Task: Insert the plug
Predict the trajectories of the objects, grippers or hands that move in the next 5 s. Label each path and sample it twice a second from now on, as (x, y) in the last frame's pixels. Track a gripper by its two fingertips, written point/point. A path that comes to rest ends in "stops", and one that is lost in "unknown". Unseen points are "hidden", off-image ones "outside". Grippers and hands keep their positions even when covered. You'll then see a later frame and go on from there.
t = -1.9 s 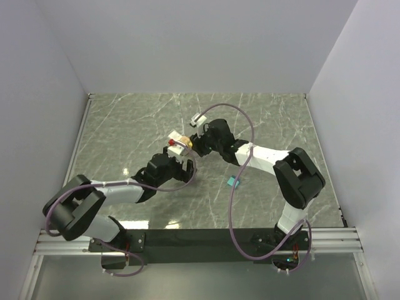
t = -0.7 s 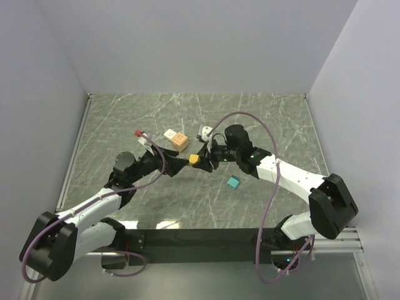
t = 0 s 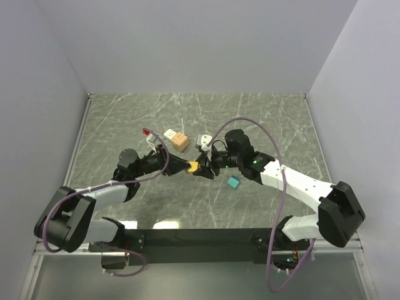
yellow plug: (193, 167) (196, 167) (198, 168) (198, 169) (197, 170) (197, 169) (202, 143) (201, 142) (199, 150) (199, 153) (205, 152)
robot's left gripper: (188, 163)/(190, 165) (194, 166)/(196, 171) (197, 166)/(199, 172) (197, 167)/(199, 172) (199, 162)/(203, 167) (203, 160)/(207, 165) (183, 143)/(193, 156) (184, 152)/(197, 165) (194, 147)/(206, 161) (201, 152)/(206, 158) (203, 153)/(208, 158)
robot's right gripper: (192, 173)/(194, 163) (195, 174)/(197, 164) (196, 174)/(198, 164) (196, 175)/(199, 165) (197, 172)/(201, 163) (195, 173)/(199, 164) (201, 143)/(209, 136) (200, 144)/(208, 139) (198, 154)/(205, 148) (199, 156)/(206, 151) (196, 154)/(208, 146)

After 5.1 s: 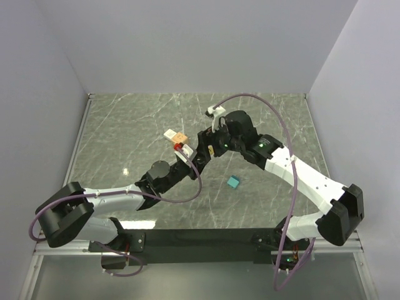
yellow plug: (208, 151) (203, 153) (201, 148) (190, 138) (183, 134) (179, 132) stops
robot's left gripper: (204, 153)/(209, 158) (205, 153)/(210, 157) (203, 151)/(208, 154) (185, 148)/(201, 155) (154, 149)/(172, 151) (153, 150)/(171, 152) stops
robot's right gripper: (195, 153)/(209, 143) (199, 148)/(213, 138) (197, 150)/(205, 144) (188, 142)/(195, 136) (182, 139)/(186, 132) (175, 132)/(179, 124) (173, 133)/(177, 125) (174, 133)/(177, 126) stops

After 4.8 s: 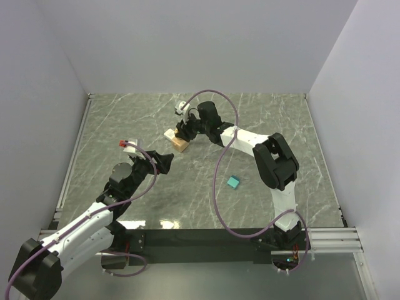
yellow plug: (178, 133) (178, 132) (178, 132) (176, 130) (176, 129) (176, 130) (176, 131) (178, 136) (181, 145) (183, 151) (184, 152)
beige cube socket: (180, 142) (180, 142) (180, 142) (180, 142) (180, 142) (180, 142) (180, 143) (181, 145) (184, 153) (184, 157) (184, 159)
white plug adapter: (169, 134) (169, 134) (169, 134) (169, 134) (169, 134) (169, 134) (169, 135) (171, 137) (174, 143) (176, 146) (177, 146)
robot's right gripper: (176, 135)/(180, 127) (176, 134)/(180, 127) (175, 134)/(180, 127) (174, 131)/(178, 124) (175, 133)/(179, 126) (174, 133)/(179, 126) (174, 133)/(178, 127) (175, 135)/(180, 129) (179, 144)/(185, 139) (181, 149)/(188, 144) (181, 150)/(188, 145)

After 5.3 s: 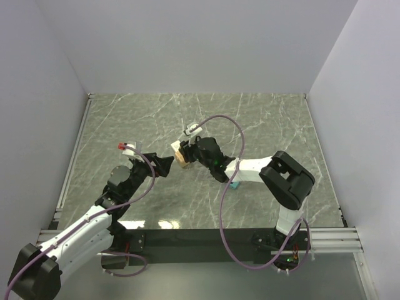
yellow plug: (183, 152) (179, 151) (172, 150) (165, 148) (165, 149) (169, 151) (171, 151) (171, 151) (171, 151) (170, 151) (175, 150)
beige cube socket: (183, 159) (179, 158) (173, 156) (166, 155) (167, 158) (172, 161) (174, 163) (174, 163) (174, 163) (174, 163) (180, 161)
white plug adapter: (176, 146) (171, 146) (166, 145) (159, 143) (159, 147) (162, 151) (163, 153) (163, 153) (163, 153) hidden hidden
robot's left gripper: (156, 153)/(172, 156) (155, 154)/(172, 157) (155, 154)/(171, 157) (154, 153)/(171, 157) (153, 154)/(170, 157) (152, 154)/(168, 157) (152, 156)/(169, 158) (153, 157)/(170, 158) (154, 156)/(171, 157) (164, 149)/(179, 151) (175, 152)/(180, 153)
robot's right gripper: (180, 151)/(188, 145) (175, 151)/(183, 145) (170, 151)/(177, 146) (161, 150)/(168, 144) (162, 151)/(169, 145) (167, 155)/(174, 149) (179, 172)/(193, 160) (210, 166)/(230, 162) (228, 169)/(248, 172) (228, 167)/(249, 170) (225, 157)/(246, 159)

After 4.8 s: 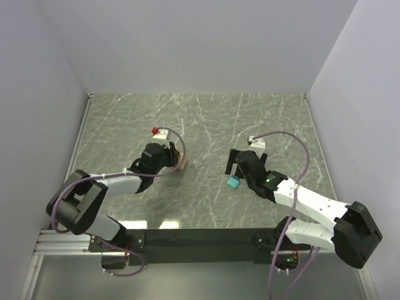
yellow plug: (174, 150) (177, 149) (186, 143) (187, 147) (187, 148) (186, 149) (189, 137) (189, 131) (186, 132) stops
beige cube socket: (179, 161) (182, 162) (191, 156) (191, 161) (190, 162) (189, 161) (190, 151) stops
white plug adapter: hidden hidden hidden hidden hidden (177, 159) (177, 152) (175, 148) (173, 150) stops
robot's left gripper: (173, 152)/(179, 152) (177, 153)/(182, 153) (185, 146)/(190, 147) (188, 152)/(192, 152) (188, 152)/(192, 153) (178, 142)/(192, 145) (170, 141)/(185, 148) (179, 148)/(192, 161) (175, 144)/(191, 157) (167, 144)/(185, 157) (169, 145)/(186, 159)
robot's right gripper: (229, 163)/(249, 166) (211, 146)/(231, 146) (197, 156)/(212, 143) (192, 170)/(203, 156) (188, 166)/(196, 156) (186, 163)/(195, 155) (189, 149)/(198, 145) (188, 145)/(194, 144) (188, 145)/(192, 145) stops

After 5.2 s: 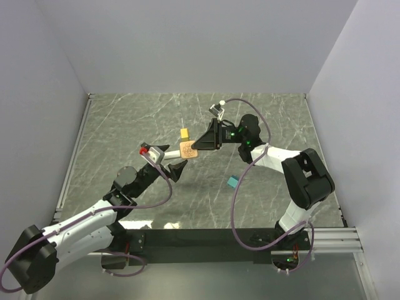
yellow plug: (184, 134) (182, 140) (182, 146) (184, 149) (188, 153) (194, 156) hidden hidden hidden hidden hidden
beige cube socket: (189, 149) (191, 153) (193, 157) (195, 159) (198, 162) (201, 164) (200, 166) (200, 168) (202, 172) (204, 176) (202, 178)
white plug adapter: (173, 154) (178, 161) (183, 166) (187, 168) (189, 170) (192, 172) (191, 174) (190, 177) (192, 180) (192, 183) (191, 185)
robot's left gripper: (169, 146)/(187, 160) (180, 155)/(188, 164) (188, 165)/(192, 171) (192, 168)/(196, 172) (195, 172)/(198, 175) (198, 175)/(199, 178) (198, 177)/(198, 179) (197, 179)/(196, 181) (200, 186)/(199, 188) (200, 188)/(199, 190) (200, 185)/(196, 194)
robot's right gripper: (192, 146)/(191, 147) (192, 149)/(192, 150) (192, 152)/(195, 154) (192, 152)/(197, 153) (193, 149)/(199, 148) (203, 142)/(213, 137) (209, 160)/(217, 145) (213, 174)/(213, 152) (208, 180)/(205, 157) (207, 186)/(202, 163) (204, 185)/(200, 165)

